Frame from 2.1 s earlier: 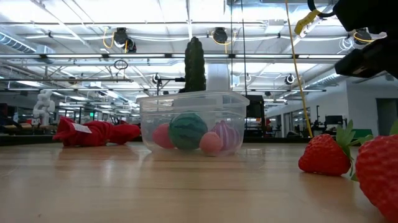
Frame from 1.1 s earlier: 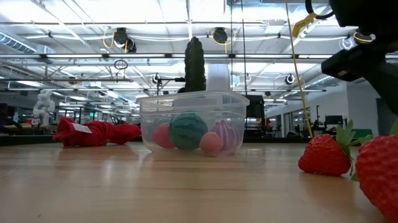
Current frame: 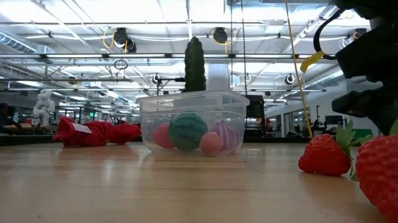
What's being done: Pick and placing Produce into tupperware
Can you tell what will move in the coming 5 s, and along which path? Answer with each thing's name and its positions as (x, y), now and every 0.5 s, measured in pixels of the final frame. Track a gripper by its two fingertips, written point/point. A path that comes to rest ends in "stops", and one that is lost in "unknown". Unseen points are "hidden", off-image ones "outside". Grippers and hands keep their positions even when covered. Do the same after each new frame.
pink toy peach: hidden hidden (383, 144) (383, 144) (383, 144) (383, 144) (341, 55) (230, 63) (218, 94) (214, 91) (219, 93)
robot's left gripper: outside (113, 2)/outside (112, 2)/outside (112, 2)/outside (112, 2)/outside (112, 2)/outside (112, 2)/outside (102, 7)/outside (101, 1)/outside stops
robot's right gripper: outside outside outside outside outside outside (348, 74)/(332, 83) (226, 73)/(223, 78) (213, 103)/(211, 107) (209, 100)/(205, 104) (214, 103)/(210, 106)

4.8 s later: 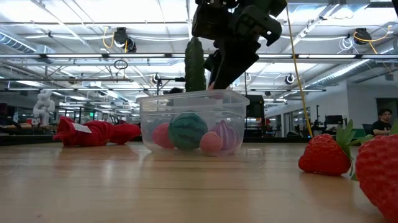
pink toy peach: (217, 92) (221, 94) (221, 94) (212, 115) (208, 130) stops
robot's left gripper: (101, 1)/outside (101, 1)/outside (101, 1)/outside (101, 1)/outside (101, 1)/outside (101, 1)/outside outside outside stops
robot's right gripper: (214, 103)/(209, 106) (219, 106)/(214, 109) (221, 107)/(215, 109) (214, 108)/(208, 109) (210, 92)/(203, 94) (272, 28)/(255, 40) (331, 40)/(294, 54) (350, 33)/(319, 69) outside/(341, 6) (386, 62)/(360, 91) (317, 114)/(313, 131)

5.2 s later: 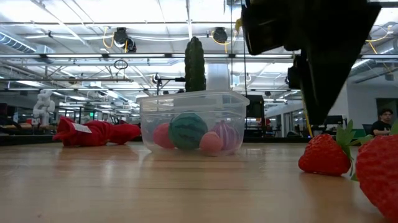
red toy strawberry: (327, 154) (328, 155) (329, 156) (330, 157) (330, 157) (331, 157) (329, 144) (292, 87) (241, 35) (201, 50) (204, 88)
robot's left gripper: outside outside outside outside outside outside outside outside outside outside (104, 3)/outside
robot's right gripper: (319, 125)/(314, 139) (314, 123)/(310, 139) (348, 180)/(338, 190) (336, 179)/(327, 188) (318, 176)/(312, 186) (328, 181)/(321, 186) (329, 180)/(322, 184) (294, 98)/(292, 112) (224, 8)/(224, 27) (198, 54)/(199, 65) (202, 101)/(202, 108)

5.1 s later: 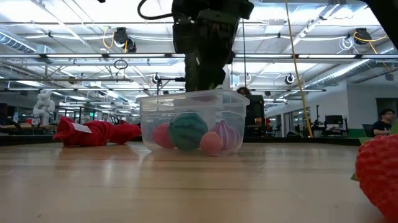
red toy strawberry: (205, 96) (218, 113) (214, 111) (215, 113) (216, 115) stops
robot's left gripper: (105, 4)/outside (108, 9)/(116, 1) (108, 9)/(116, 1) (108, 9)/(116, 1) (108, 9)/(116, 1) (109, 9)/(117, 1) (109, 9)/(116, 1) (114, 7)/outside (126, 3)/outside outside outside
robot's right gripper: (201, 102)/(201, 109) (216, 121)/(215, 126) (209, 119)/(209, 125) (210, 119)/(209, 125) (210, 117)/(210, 125) (197, 73)/(194, 86) outside outside outside/(310, 4) outside/(324, 41) outside/(299, 138)

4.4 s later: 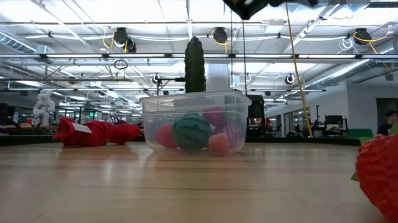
red toy strawberry: (391, 176) (391, 176) (391, 176) (391, 175) (391, 175) (388, 174) (366, 164) (318, 114) (229, 39) (202, 39) (194, 41)
robot's right gripper: outside/(309, 20) outside/(315, 131) outside/(287, 136) outside/(307, 173) outside outside outside (349, 197)/(294, 188) (227, 48)/(210, 48) (202, 58)/(196, 60) (194, 55)/(190, 59)

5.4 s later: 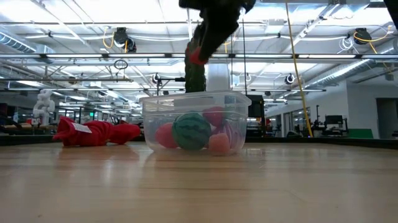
red toy strawberry: (198, 55) (208, 95) (199, 96) (197, 100) (198, 106) (200, 111) (200, 111) hidden hidden hidden hidden
robot's left gripper: outside (89, 11)/(93, 3) outside outside outside outside outside outside outside outside (54, 40)/(47, 17)
robot's right gripper: (200, 69)/(197, 72) (204, 111)/(203, 112) (193, 110)/(194, 113) (202, 124)/(203, 126) (199, 124)/(200, 126) (200, 125)/(201, 126) (200, 124)/(201, 126) (201, 120)/(202, 123) (199, 63)/(200, 72) outside (307, 21)/(291, 44)

